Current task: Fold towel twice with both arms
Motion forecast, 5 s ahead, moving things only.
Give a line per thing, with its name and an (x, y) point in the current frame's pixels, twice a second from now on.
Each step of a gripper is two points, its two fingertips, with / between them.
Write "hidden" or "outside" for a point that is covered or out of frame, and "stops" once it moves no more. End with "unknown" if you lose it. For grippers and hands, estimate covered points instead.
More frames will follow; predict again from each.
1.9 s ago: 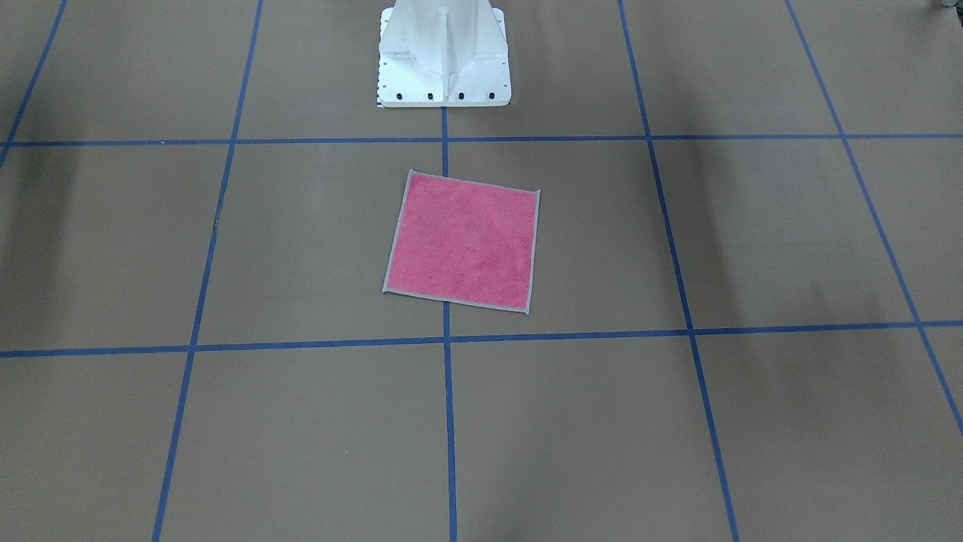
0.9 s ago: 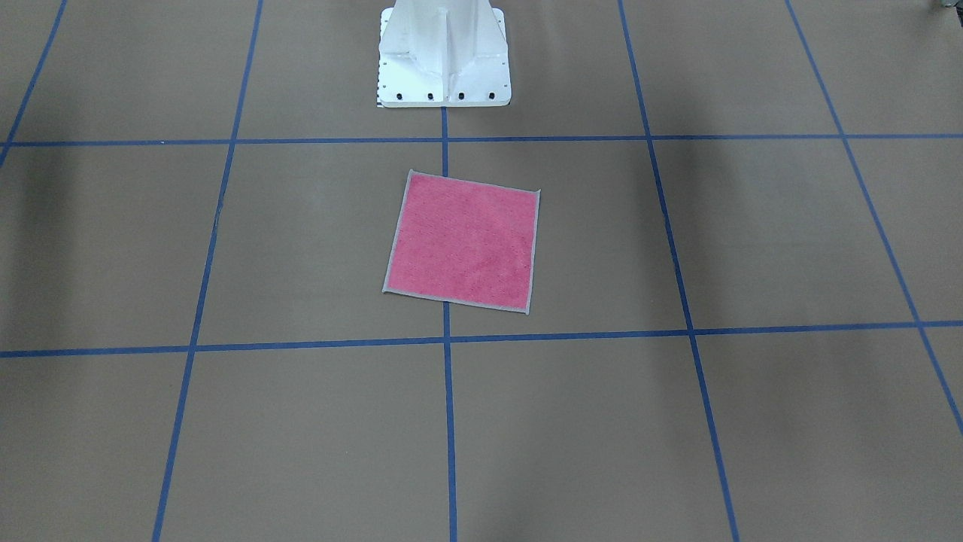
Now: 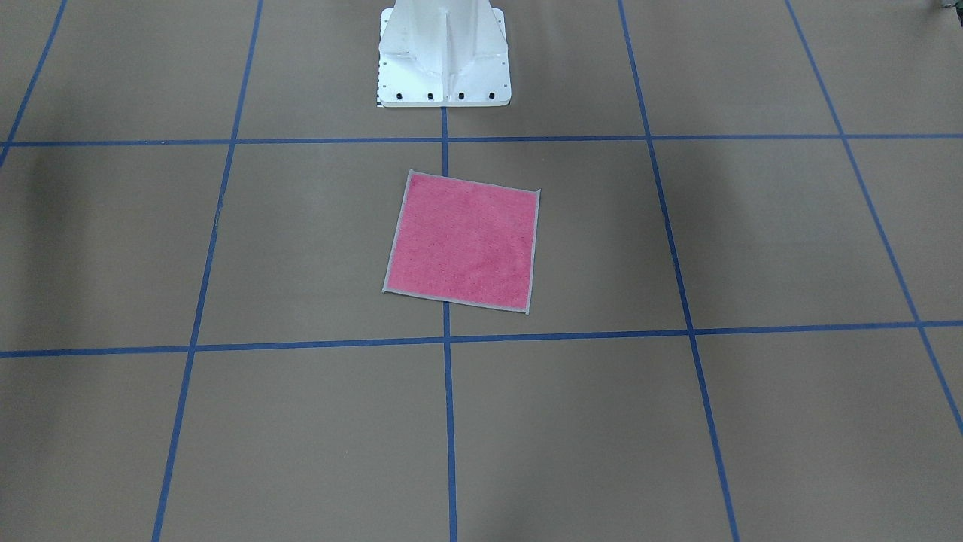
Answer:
robot's left gripper: outside (922, 254)/(859, 236) (753, 234)/(702, 228) (626, 215)/(580, 214) (581, 199)/(538, 198) (555, 192)/(517, 193) (540, 198)/(518, 199) (542, 199)/(522, 200) stops
robot's right gripper: outside outside (112, 233)/(54, 235) (210, 211)/(162, 205) (276, 186)/(237, 180) (310, 173)/(275, 167) stops

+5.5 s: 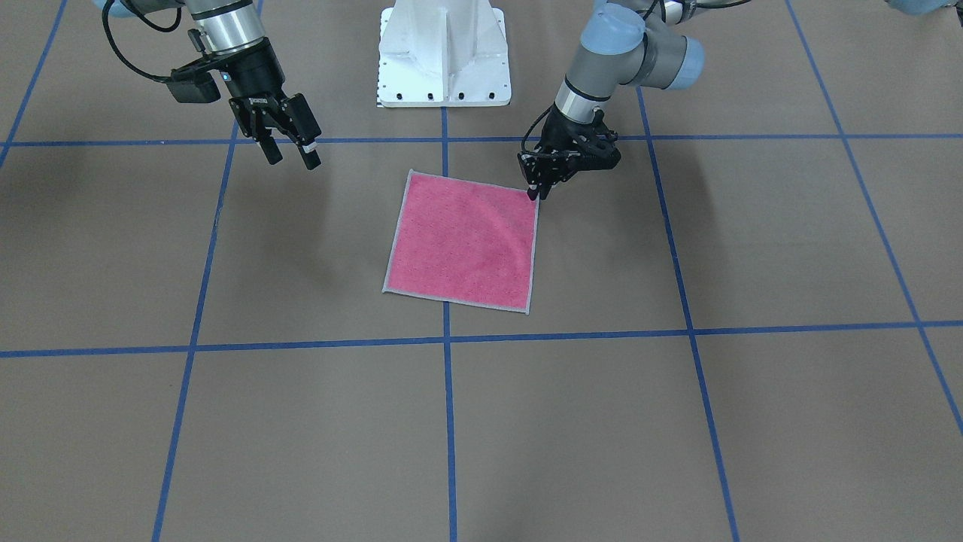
robot's right gripper: (315, 170)/(280, 165) (315, 170)/(280, 165) (316, 170)/(280, 165) (317, 169)/(281, 164) (337, 162)/(300, 159) (390, 166)/(357, 161) (425, 173)/(394, 163) (427, 176)/(400, 167) (425, 177)/(406, 170) (425, 182)/(406, 175) (423, 182)/(410, 177)

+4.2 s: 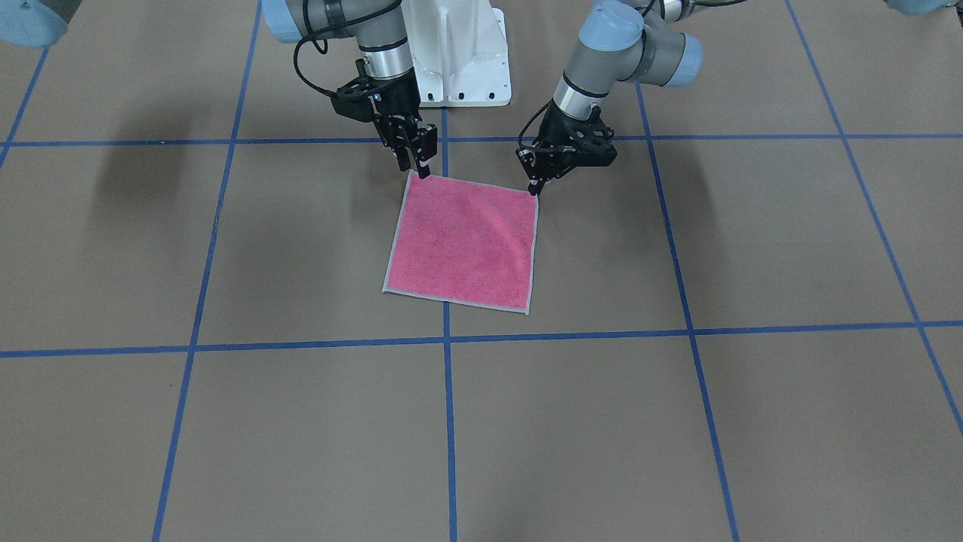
pink and grey towel: (465, 241) (465, 241) (465, 241) (464, 239) (460, 235) (455, 232) (448, 233) (445, 240) (445, 249) (445, 255) (446, 258)
robot's left gripper: (531, 197)/(530, 197) (530, 196)/(529, 196) (529, 196)/(529, 196) (528, 196)/(528, 196) (523, 190)/(523, 190) (514, 171)/(513, 171) (510, 171)/(510, 171) (503, 197)/(503, 197) (507, 215)/(506, 215) (505, 231)/(505, 231) (510, 239)/(510, 239)
robot's right gripper: (425, 179)/(407, 172) (425, 182)/(407, 175) (423, 182)/(410, 177) (419, 181)/(414, 179) (411, 177)/(411, 177) (390, 162)/(390, 162) (380, 176)/(379, 175) (373, 197)/(373, 197) (381, 212)/(380, 212) (379, 220)/(379, 220) (380, 233)/(380, 232)

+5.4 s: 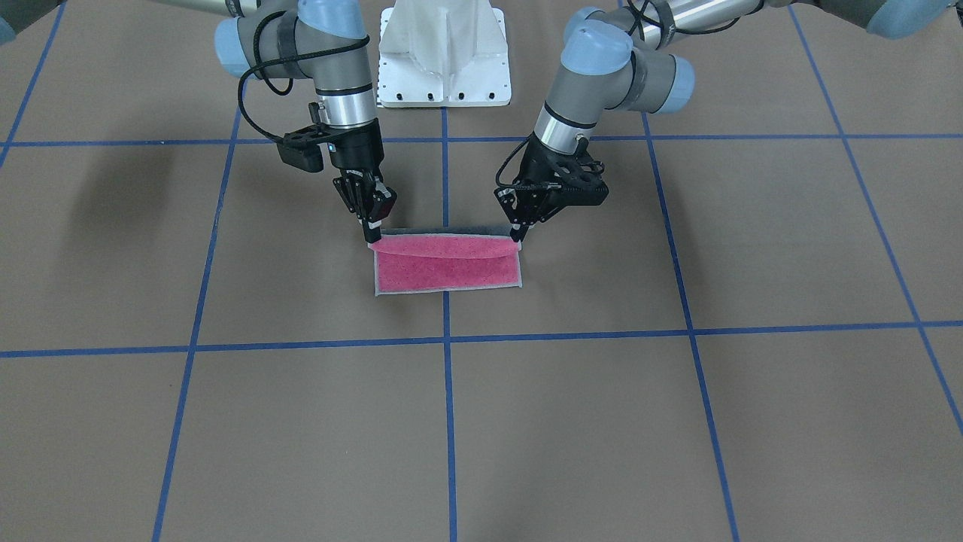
robot's left gripper: (514, 244)/(513, 244) (508, 252)/(507, 252) (505, 255)/(505, 255) (511, 260)/(508, 260) (531, 260)/(496, 263) (534, 245)/(487, 246) (533, 238)/(490, 241) (529, 237)/(497, 244) (518, 231)/(491, 236) (514, 225)/(489, 230) (510, 228)/(491, 232)
robot's right gripper: (374, 243)/(374, 243) (377, 250)/(377, 249) (377, 253)/(377, 253) (376, 263)/(371, 261) (396, 270)/(362, 256) (359, 291)/(311, 277) (251, 315)/(190, 310) (213, 320)/(148, 317) stops

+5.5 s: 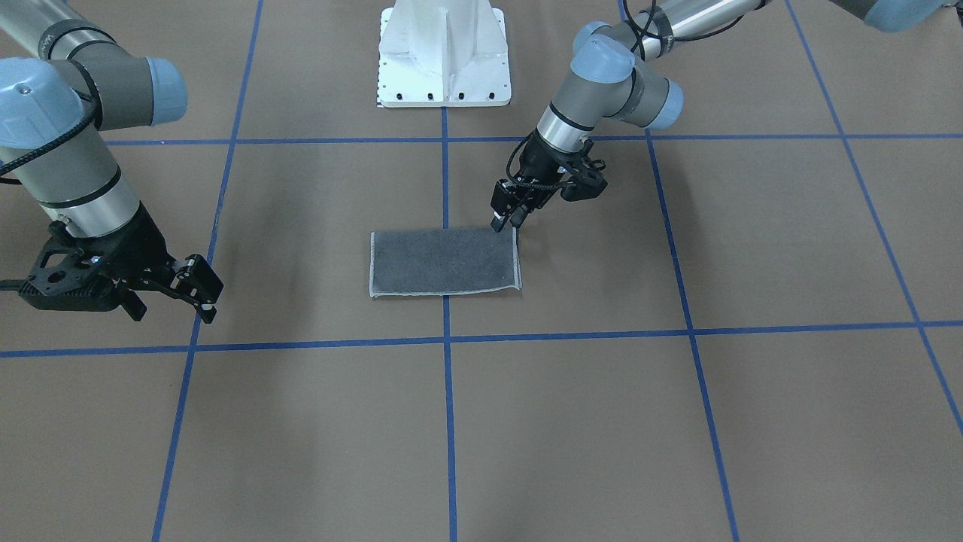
pink and grey towel: (445, 262) (445, 262) (445, 262) (445, 262) (445, 262) (445, 262) (445, 262) (445, 262) (484, 255) (507, 250) (498, 250)
robot's left gripper: (510, 230)/(493, 233) (514, 233)/(494, 236) (515, 234)/(495, 237) (514, 236)/(498, 239) (510, 237)/(500, 239) (510, 236)/(502, 238) (506, 237)/(506, 237) (504, 237)/(504, 237) (534, 235)/(534, 235) (572, 226)/(572, 226) (530, 228)/(530, 228)
robot's right gripper: (210, 320)/(145, 317) (210, 320)/(145, 317) (210, 319)/(145, 317) (209, 319)/(144, 317) (209, 319)/(144, 317) (209, 318)/(144, 316) (187, 321)/(121, 319) (74, 323)/outside (13, 315)/outside (5, 315)/outside outside

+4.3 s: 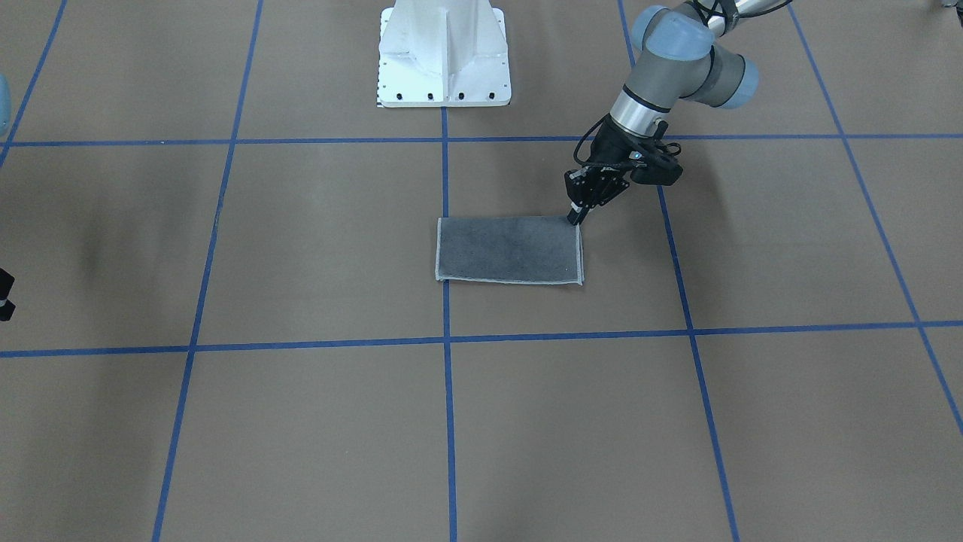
pink and grey towel: (510, 250) (501, 250) (491, 250) (484, 249) (478, 247) (474, 245) stops
robot's left gripper: (570, 227)/(570, 227) (548, 227)/(547, 227) (501, 232)/(501, 232) (472, 234)/(472, 234) (456, 224)/(455, 224) (448, 221)/(447, 221) (440, 224)/(440, 224) (436, 223)/(435, 223) (433, 225)/(416, 221) (460, 211)/(410, 202) (549, 222)/(492, 213)
robot's right gripper: (7, 315)/outside outside outside outside outside outside outside outside outside outside outside

